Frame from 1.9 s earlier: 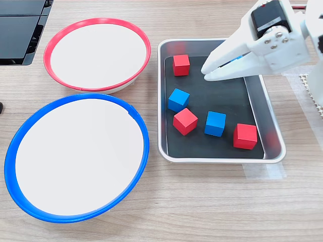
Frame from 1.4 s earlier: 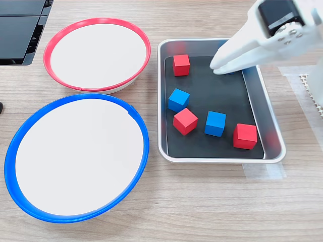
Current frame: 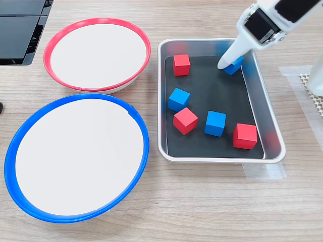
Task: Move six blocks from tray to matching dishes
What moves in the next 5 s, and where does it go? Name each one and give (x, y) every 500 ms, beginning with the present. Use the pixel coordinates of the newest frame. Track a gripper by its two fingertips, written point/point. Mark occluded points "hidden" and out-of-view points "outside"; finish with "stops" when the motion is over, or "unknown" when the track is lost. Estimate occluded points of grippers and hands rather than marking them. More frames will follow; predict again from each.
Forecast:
blue block: (233, 65) (149, 86) (61, 181) (70, 162) (74, 155) stops
red block: (185, 122) (185, 122) (185, 122) (185, 122) (185, 122) (192, 101) (111, 50) (103, 57) (95, 64) stops
red block: (181, 65) (181, 65) hidden (181, 65) (181, 65) hidden (181, 65) (181, 65) (181, 65) (173, 62) (116, 45)
gripper: (231, 62)/(223, 66) (182, 67)/(181, 68) (107, 140)/(85, 148) (201, 90)/(195, 94) (197, 108)/(184, 119) (198, 94)/(197, 95) (118, 53)/(107, 52) (189, 28)/(187, 29) (189, 56)/(176, 60) (190, 64)/(189, 65) (121, 49)/(114, 49)

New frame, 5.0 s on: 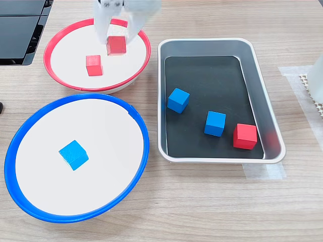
blue block: (179, 100) (179, 100) (179, 100) (176, 98) (143, 126) (68, 177) stops
blue block: (215, 124) (215, 124) (215, 124) (215, 124) (215, 124) (215, 124) (215, 124) (215, 124) (198, 108) (165, 119) (128, 137)
red block: (94, 66) (87, 65) stops
red block: (116, 45) (105, 65) stops
gripper: (121, 49)/(114, 49) (167, 47)/(166, 48) (186, 85)/(175, 96) (188, 94)/(187, 95) (135, 109)/(134, 110) (152, 120)/(143, 123) (242, 94)/(230, 94) (232, 113)/(214, 113) (219, 113)/(218, 113) (121, 145)/(109, 145) (230, 101)/(229, 101)

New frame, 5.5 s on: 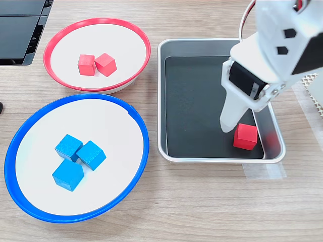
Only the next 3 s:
red block: (245, 137) (245, 131) (170, 82) (102, 58) (97, 70) (95, 75) (95, 75)
gripper: (254, 111)/(236, 123) (254, 121)/(246, 136) (182, 86)/(181, 87) (101, 64)/(78, 61) (161, 57)/(161, 56) (194, 74)/(193, 74) (194, 74)/(194, 74)

